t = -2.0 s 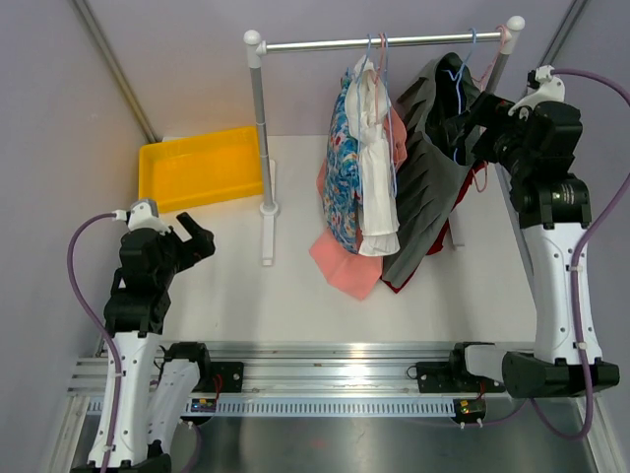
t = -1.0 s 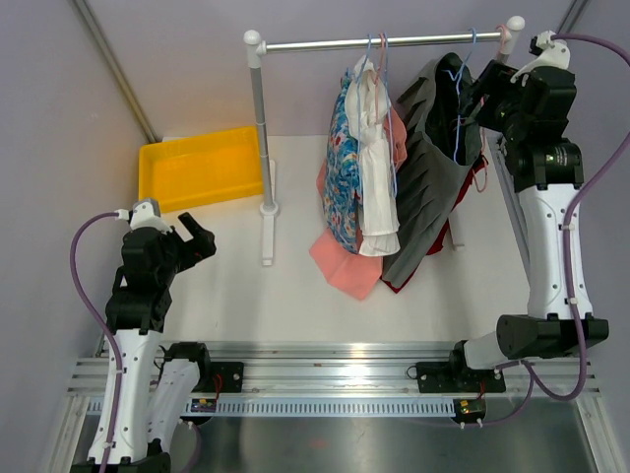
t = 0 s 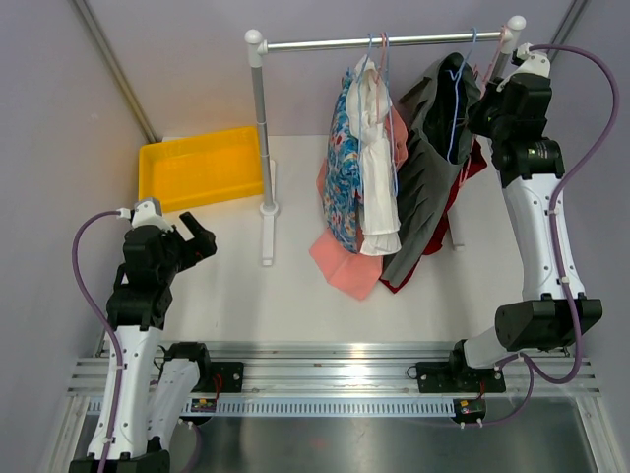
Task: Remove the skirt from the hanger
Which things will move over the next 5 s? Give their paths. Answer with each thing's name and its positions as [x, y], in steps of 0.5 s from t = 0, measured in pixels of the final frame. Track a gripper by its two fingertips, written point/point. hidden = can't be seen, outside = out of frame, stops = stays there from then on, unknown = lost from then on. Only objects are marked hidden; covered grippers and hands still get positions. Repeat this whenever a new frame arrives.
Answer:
red skirt: [442, 193] [450, 181] [452, 204] [454, 231] [455, 241] [459, 247] [459, 254] [446, 272] [436, 287] [423, 293] [416, 285]
pink wire hanger: [477, 108] [485, 95] [493, 122] [502, 157] [512, 170] [523, 183] [521, 194] [503, 199] [503, 199] [508, 231] [484, 259]
grey pleated skirt: [428, 166] [428, 166] [428, 166] [428, 166] [428, 165] [428, 164] [429, 164] [428, 164] [428, 164] [432, 159] [433, 150]
blue wire hanger: [456, 98] [454, 97] [452, 96] [451, 95] [453, 96] [453, 96] [453, 95] [450, 93] [449, 93] [453, 95] [446, 89]
robot's left gripper: [180, 249]/[212, 234] [180, 249]/[212, 234] [177, 218]/[210, 213] [249, 106]/[281, 130] [401, 269]/[425, 310] [457, 267]/[487, 307] [461, 277]/[461, 277] [454, 300]/[454, 301] [440, 318]/[441, 318] [406, 258]/[406, 259] [396, 228]/[396, 228]
robot's right gripper: [474, 111]/[474, 111] [483, 94]/[483, 94] [496, 132]/[496, 132] [497, 154]/[497, 154] [508, 167]/[508, 167] [519, 184]/[519, 184] [517, 191]/[517, 191] [498, 202]/[498, 202] [506, 193]/[506, 193] [515, 221]/[515, 221] [475, 256]/[475, 256]

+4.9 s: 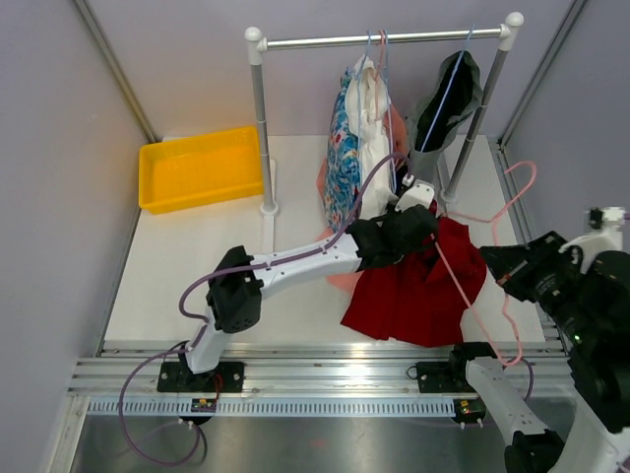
red skirt: [418, 286] [396, 276] [322, 268] [248, 260] [200, 195] [188, 123] [197, 156] [197, 172] stops
pink wire hanger: [485, 258] [477, 268] [463, 271] [449, 275] [445, 274] [448, 271] [446, 217] [465, 143] [529, 127] [534, 121] [510, 107]
grey pleated skirt: [432, 153] [436, 133] [432, 145] [428, 157] [426, 163] stops
salmon pink skirt: [361, 199] [361, 185] [364, 186] [366, 187] stops
white skirt: [372, 154] [356, 140] [358, 144] [360, 149] stops
robot's left gripper: [399, 228]/[399, 228] [358, 213]/[358, 213] [250, 248]/[251, 248] [166, 208]/[166, 208] [142, 108]/[142, 108] [146, 49]/[146, 49] [154, 146]/[185, 130] [163, 195]/[197, 178] [170, 240]/[205, 225] stops
robot's right gripper: [484, 247]/[484, 247] [473, 257]/[473, 257] [437, 257]/[437, 257] [429, 283]/[429, 283] [438, 269]/[438, 269] [440, 267]/[440, 267] [439, 232]/[439, 232] [466, 135]/[466, 135] [528, 119]/[528, 119] [535, 116]/[535, 116] [495, 107]/[495, 107]

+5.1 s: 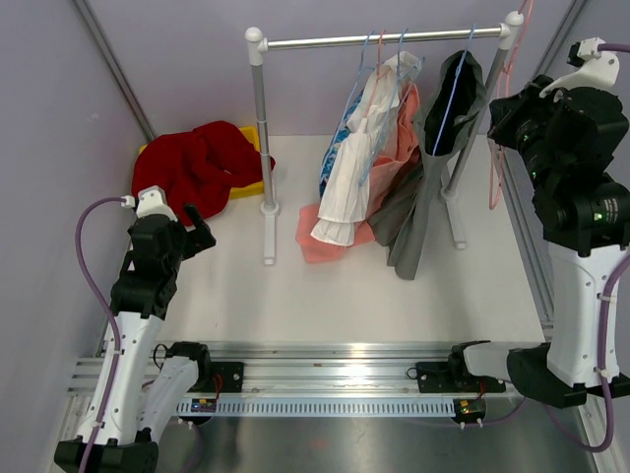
pink wire hanger: [503, 103] [501, 115] [502, 104] [494, 95] [486, 99] [488, 102] [487, 103] [483, 102] stops
robot's right gripper: [496, 103]/[496, 103] [494, 119]/[494, 119] [512, 93]/[512, 93] [490, 92]/[490, 92] [489, 100]/[489, 100] [489, 105]/[489, 105] [473, 113]/[514, 123] [493, 82]/[540, 94] [440, 94]/[475, 101] [440, 107]/[450, 110] [440, 109]/[440, 109]

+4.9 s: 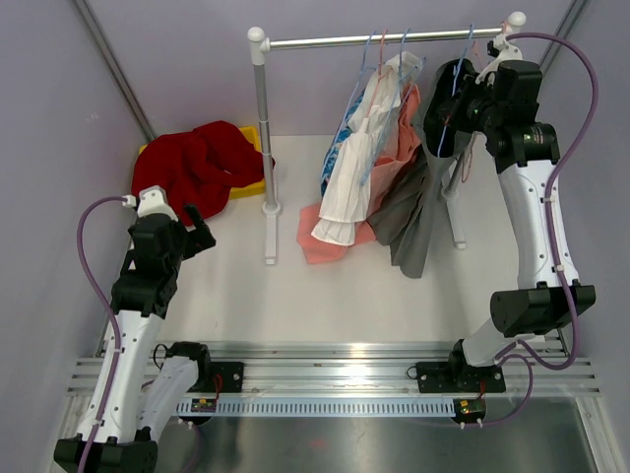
grey pleated skirt: [424, 168] [424, 163] [426, 182] [437, 188] [432, 202] [403, 247] [409, 248] [403, 258] [358, 312] [275, 258] [227, 209]
blue wire hanger: [453, 92] [448, 84] [450, 102] [464, 112] [463, 126] [456, 148] [461, 188] [481, 141] [468, 105] [461, 105] [459, 106]
robot's left gripper: [171, 240]/[207, 227] [188, 186]/[224, 180] [363, 211]/[386, 243] [419, 224]/[447, 257] [432, 248]/[432, 248] [385, 318]/[385, 318] [402, 206]/[402, 206] [369, 291]/[369, 291] [304, 312]/[304, 312] [244, 220]/[244, 220] [140, 76]/[140, 76]
robot's right gripper: [440, 110]/[440, 110] [433, 95]/[433, 95] [435, 119]/[435, 119] [448, 127]/[448, 127] [447, 133]/[447, 133] [445, 137]/[445, 137] [453, 184]/[453, 184] [481, 127]/[481, 127] [466, 96]/[466, 96] [452, 108]/[452, 108] [439, 140]/[471, 154]

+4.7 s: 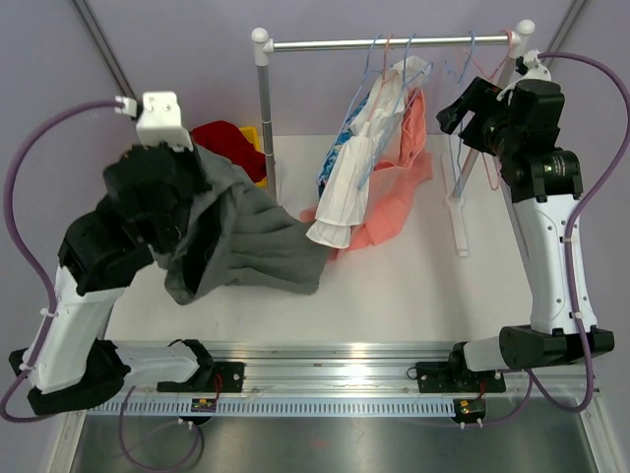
pink wire hanger: [489, 105] [484, 104] [481, 104] [487, 104] [483, 103] [482, 104] [475, 105] [473, 104] [474, 105] [476, 105] [480, 105]
grey pleated skirt: [234, 229] [220, 191] [208, 160] [203, 162] stops
blue wire hanger: [459, 106] [459, 106] [457, 106] [448, 106] [455, 106] [454, 106] [453, 106] [448, 106] [444, 104] [443, 104] [453, 107]
salmon pink skirt: [378, 186] [377, 187] [377, 187] [377, 187] [377, 187] [377, 187] [377, 187] [377, 187] [376, 188] [382, 185] [407, 198]
blue wire hanger: [398, 109] [398, 109] [398, 109] [398, 109] [398, 109] [398, 109] [398, 109] [398, 109] [397, 113] [407, 110] [432, 120]
white skirt: [361, 153] [363, 153] [364, 154] [364, 154] [364, 154] [364, 154] [364, 154] [364, 154] [367, 155] [373, 159] [379, 159]
robot's left gripper: [195, 149]/[195, 149] [123, 57]/[123, 57] [158, 131]/[188, 118] [153, 169]/[189, 153] [181, 251]/[216, 241] [184, 252]/[219, 242] [185, 252]/[220, 242] [186, 252]/[221, 242] [187, 252]/[221, 242] [183, 222]/[221, 215] [310, 165]/[352, 187]
robot's right gripper: [440, 116]/[470, 129] [433, 166]/[464, 179] [431, 157]/[460, 162] [432, 84]/[458, 84] [402, 91]/[417, 95] [383, 101]/[398, 104] [397, 98]/[412, 102] [392, 100]/[405, 103] [395, 103]/[396, 104] [403, 97]/[403, 97] [437, 100]/[437, 100]

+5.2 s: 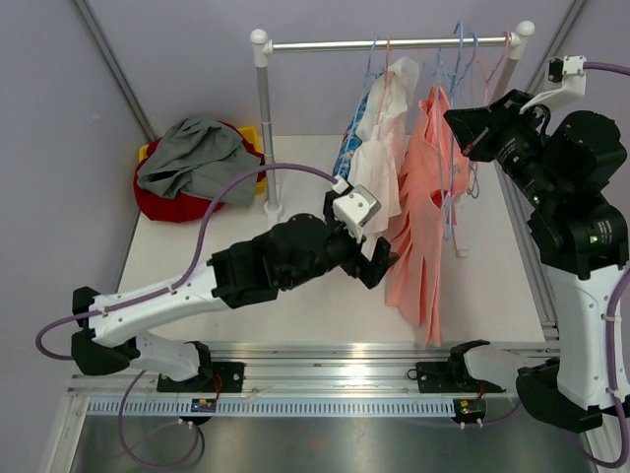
blue wire hanger: [463, 108] [461, 105] [461, 106] [460, 106] [460, 106] [468, 102] [454, 95] [452, 96] [466, 103] [454, 103] [445, 97]
salmon pink skirt: [423, 212] [421, 229] [426, 235] [423, 254] [437, 276] [437, 276] [417, 282] [402, 242] [380, 232] [377, 270] [360, 296]
blue wire hanger: [447, 133] [453, 141] [459, 150] [455, 163] [463, 163] [472, 159] [470, 152] [482, 197] [496, 227] [475, 171] [457, 107]
white skirt: [380, 156] [369, 154] [368, 159] [372, 153] [372, 156] [378, 157] [382, 154] [382, 144] [382, 120] [371, 147] [374, 144]
blue floral skirt: [352, 163] [346, 158] [343, 157] [345, 156] [347, 158] [352, 163] [350, 163] [354, 158] [345, 144] [340, 159] [349, 152]
robot's left gripper: [367, 223]/[399, 255] [432, 242]/[462, 277] [453, 256]/[453, 256] [458, 273]/[459, 273] [478, 283]/[478, 284] [482, 304]/[483, 304] [425, 303]/[426, 304] [400, 189]/[400, 189] [360, 194]/[361, 194] [330, 283]/[331, 283] [294, 300]/[294, 300]
robot's right gripper: [450, 112]/[450, 112] [458, 122]/[458, 122] [465, 128]/[465, 128] [455, 141]/[455, 141] [476, 141]/[476, 141] [482, 136]/[482, 136] [485, 123]/[485, 123] [481, 169]/[481, 169] [496, 198]/[496, 198] [463, 119]/[463, 119] [454, 80]/[454, 80]

